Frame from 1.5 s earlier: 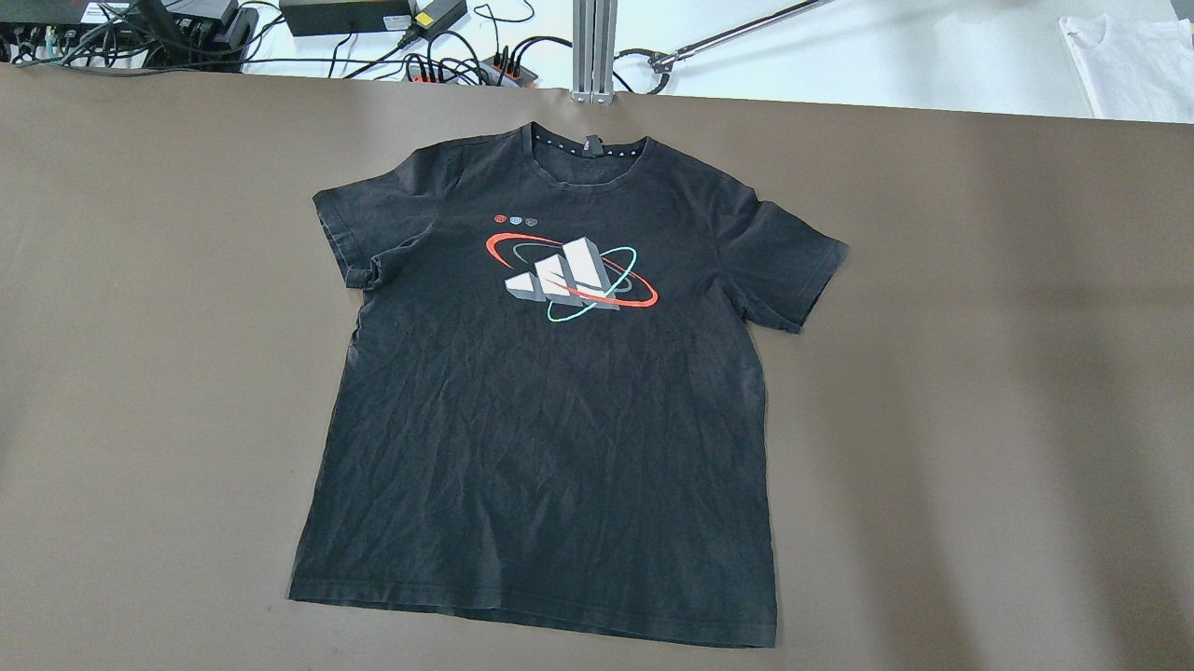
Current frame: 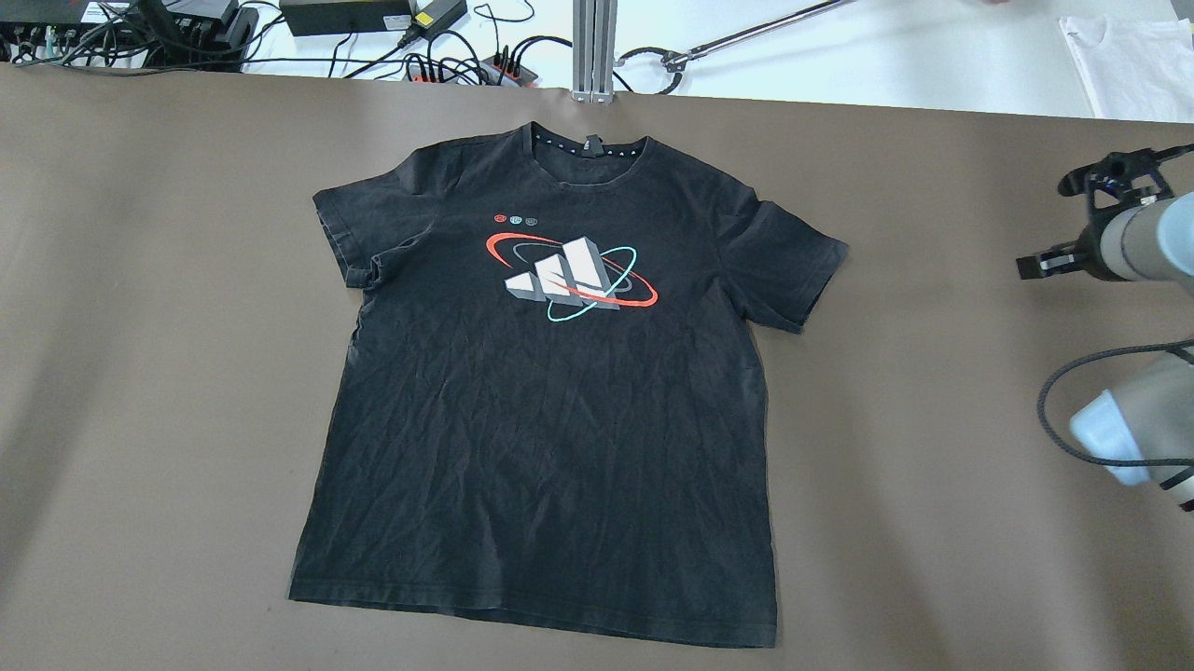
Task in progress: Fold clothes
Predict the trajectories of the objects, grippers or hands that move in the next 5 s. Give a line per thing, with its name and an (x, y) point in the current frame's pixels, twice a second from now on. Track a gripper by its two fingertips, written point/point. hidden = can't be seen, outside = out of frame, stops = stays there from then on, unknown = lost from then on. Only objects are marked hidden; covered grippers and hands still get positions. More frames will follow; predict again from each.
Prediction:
robot's left gripper: outside (101, 210)/(157, 235) (215, 218)/(267, 238) (287, 204)/(336, 219) (305, 199)/(342, 210) (314, 202)/(332, 208) (336, 187)/(337, 187) (398, 172)/(399, 172) (501, 202)/(503, 202) (508, 222)/(522, 221) (491, 220)/(546, 215)
robot's right gripper: (1028, 259)/(1101, 239) (909, 262)/(973, 256) (880, 263)/(943, 259) (873, 266)/(935, 262) (873, 268)/(935, 263) (873, 268)/(936, 263) (873, 267)/(935, 263) (867, 269)/(930, 266) (867, 271)/(929, 268) (865, 275)/(926, 271) (828, 248)/(881, 255)

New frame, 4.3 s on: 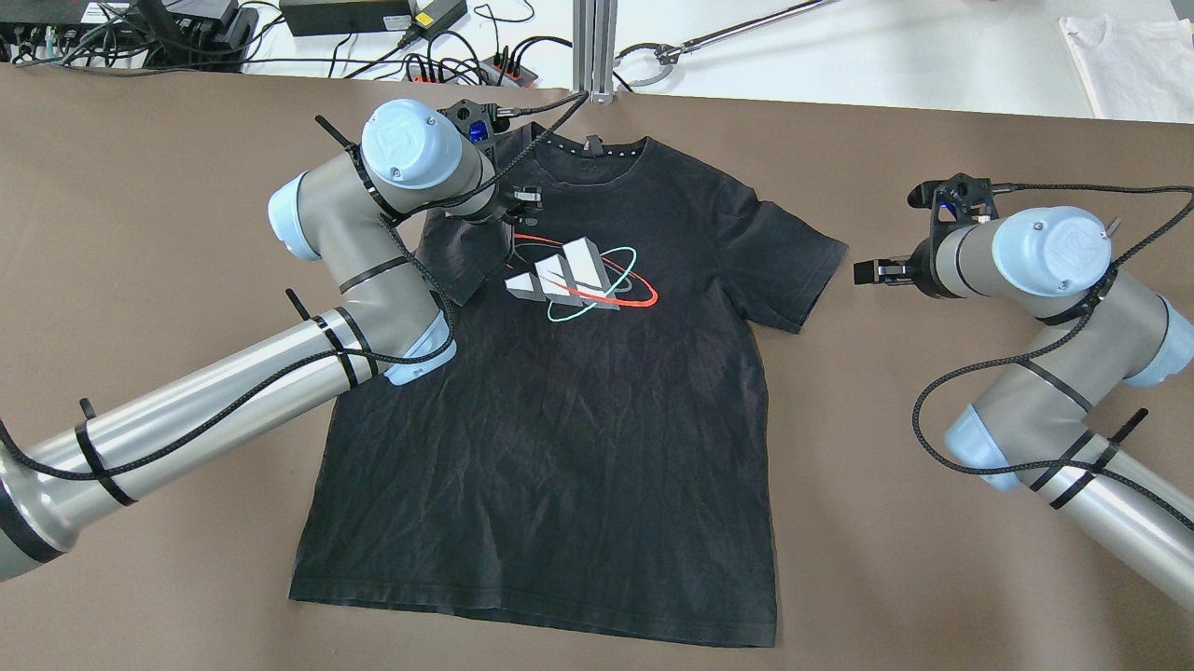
robot's left gripper: (515, 218)/(516, 218) (502, 220)/(535, 217) (490, 222)/(549, 216) (493, 223)/(553, 218) (494, 225)/(553, 220) (485, 216)/(545, 212) (440, 206)/(498, 207) (433, 203)/(491, 204) (434, 202)/(492, 204) (436, 197)/(494, 198) (420, 213)/(479, 207)
robot's right gripper: (865, 274)/(927, 270) (851, 265)/(911, 265) (819, 242)/(869, 252) (818, 242)/(862, 251) (840, 248)/(848, 250) (827, 229)/(828, 229) (759, 179)/(759, 179) (661, 189)/(661, 189) (621, 217)/(621, 218) (601, 215)/(629, 228) (651, 268)/(711, 284)

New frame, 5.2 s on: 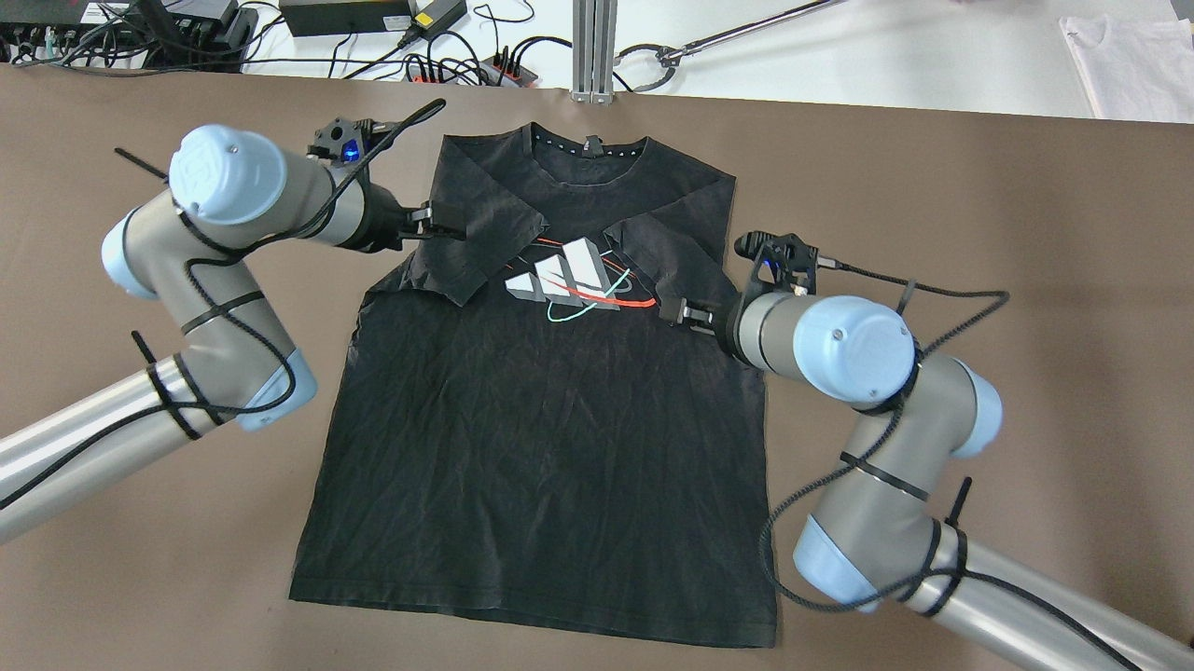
robot's left gripper: (398, 253)/(457, 243) (348, 389)/(405, 369) (280, 515)/(333, 498) (254, 588)/(307, 575) (268, 602)/(310, 592) (284, 594)/(309, 588) (296, 592)/(320, 586) (308, 585)/(310, 584) stops
robot's right gripper: (674, 328)/(736, 342) (672, 461)/(729, 488) (670, 568)/(726, 600) (710, 583)/(765, 613) (722, 586)/(780, 612) (723, 586)/(781, 611) (723, 586)/(781, 611) (727, 586)/(785, 611) (764, 595)/(819, 617) (756, 610)/(789, 625) (754, 621)/(779, 632)

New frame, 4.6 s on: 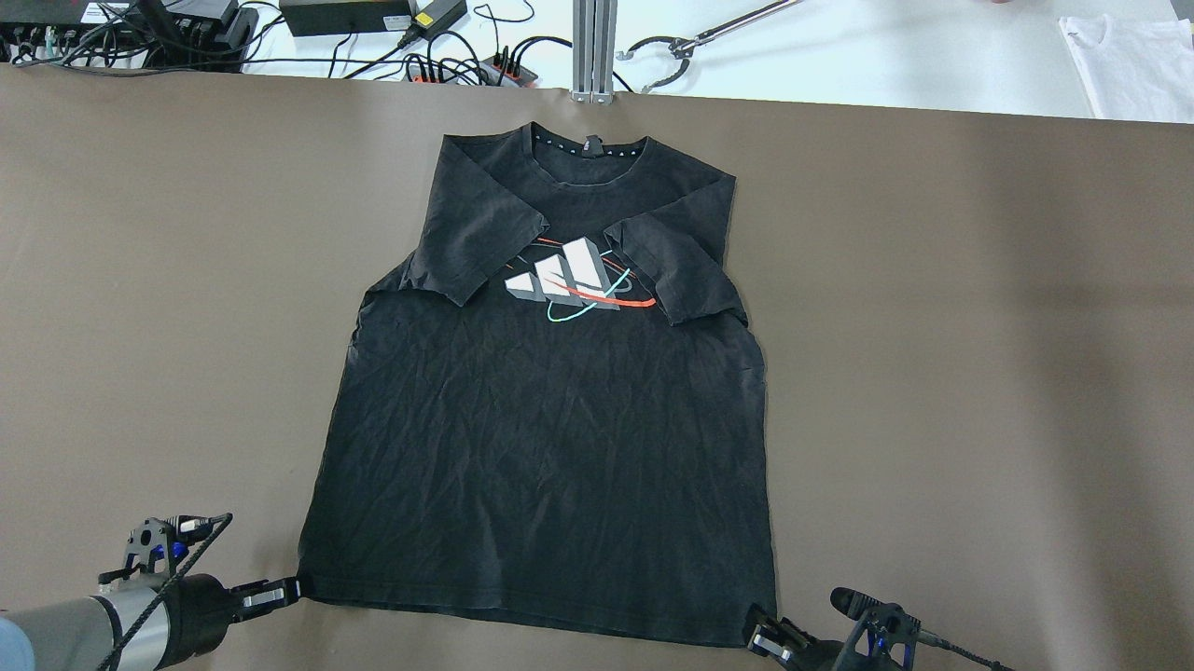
black printed t-shirt: (554, 399) (554, 399) (554, 398) (554, 392) (556, 379) (556, 400) (544, 440) (546, 461) (548, 444) (546, 414) (550, 384)
robot's left gripper: (311, 584)/(313, 583) (313, 584)/(315, 583) (313, 577)/(315, 577) (313, 495)/(316, 494) (334, 383)/(337, 382) (297, 442)/(300, 442) (245, 624)/(248, 624) (268, 549)/(271, 550) (330, 370)/(333, 370) (352, 247)/(355, 247) (378, 208)/(380, 207)
robot's right gripper: (755, 613)/(785, 626) (755, 625)/(775, 633) (763, 628)/(764, 628) (770, 555)/(772, 556) (806, 468)/(808, 468) (798, 548)/(799, 548) outside outside (803, 515)/(805, 515) (808, 420)/(809, 420) (797, 371)/(799, 371)

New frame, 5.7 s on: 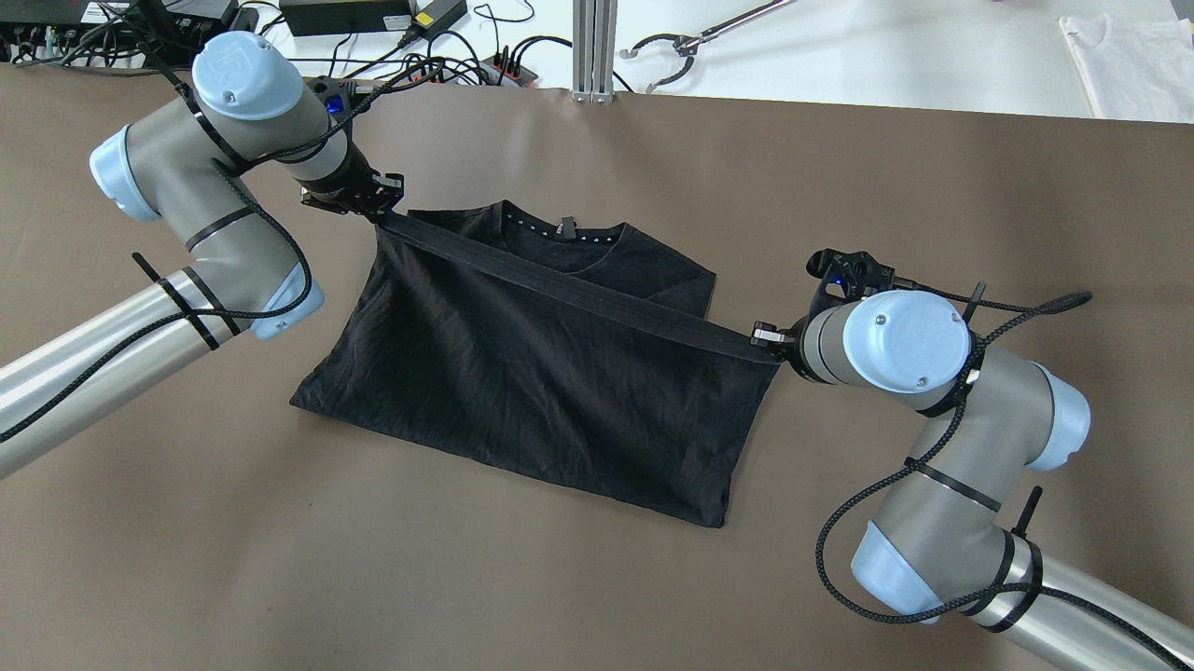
black printed t-shirt: (545, 363) (545, 363) (545, 363) (545, 363) (545, 363) (545, 363) (546, 346) (547, 326) (543, 304) (539, 287) (535, 286)
robot's left gripper: (382, 218)/(386, 218) (339, 226)/(375, 229) (267, 314)/(322, 325) (281, 377)/(323, 390) (293, 393)/(327, 404) (315, 398)/(318, 399) (312, 366)/(314, 367) (341, 242)/(343, 242) (384, 141)/(386, 142) (367, 119)/(382, 124) (314, 108)/(365, 131)
robot's right gripper: (780, 348)/(785, 350) (762, 325)/(811, 333) (760, 338)/(828, 348) (753, 354)/(820, 362) (752, 354)/(819, 363) (753, 354)/(819, 363) (753, 354)/(820, 362) (754, 354)/(820, 362) (754, 354)/(820, 362) (753, 354)/(820, 362) (733, 332)/(793, 355)

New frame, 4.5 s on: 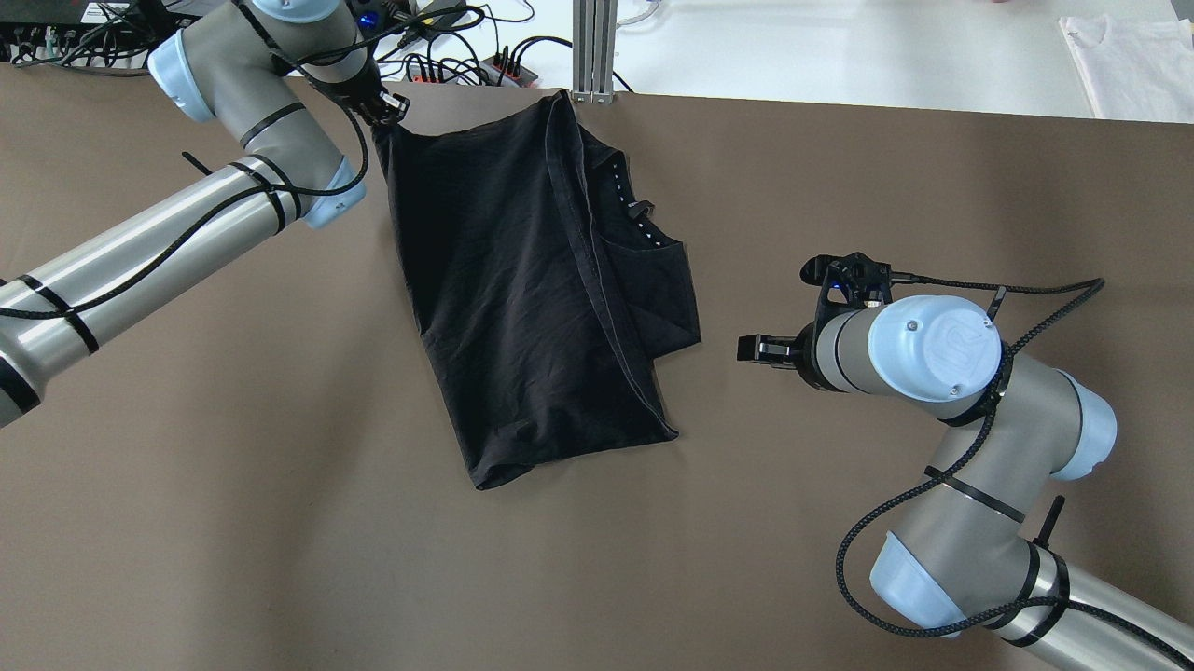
black printed t-shirt: (539, 287) (535, 286) (534, 285) (534, 285) (534, 285) (534, 285) (539, 316) (545, 351) stops
robot's left gripper: (366, 118)/(381, 124) (314, 108)/(365, 131) (307, 115)/(361, 138) (307, 115)/(361, 138) (307, 115)/(361, 139) (306, 116)/(360, 140) (302, 119)/(356, 142) (297, 125)/(351, 148) (296, 130)/(350, 153) (298, 141)/(353, 163) (298, 141)/(353, 164)
robot's right gripper: (753, 354)/(820, 362) (732, 332)/(792, 355) (692, 294)/(733, 332) (680, 320)/(709, 349) (674, 327)/(700, 353) (682, 335)/(683, 336) (669, 388)/(670, 388) (667, 450)/(667, 450) (677, 451)/(688, 457) (625, 428)/(689, 441) (602, 428)/(661, 423)

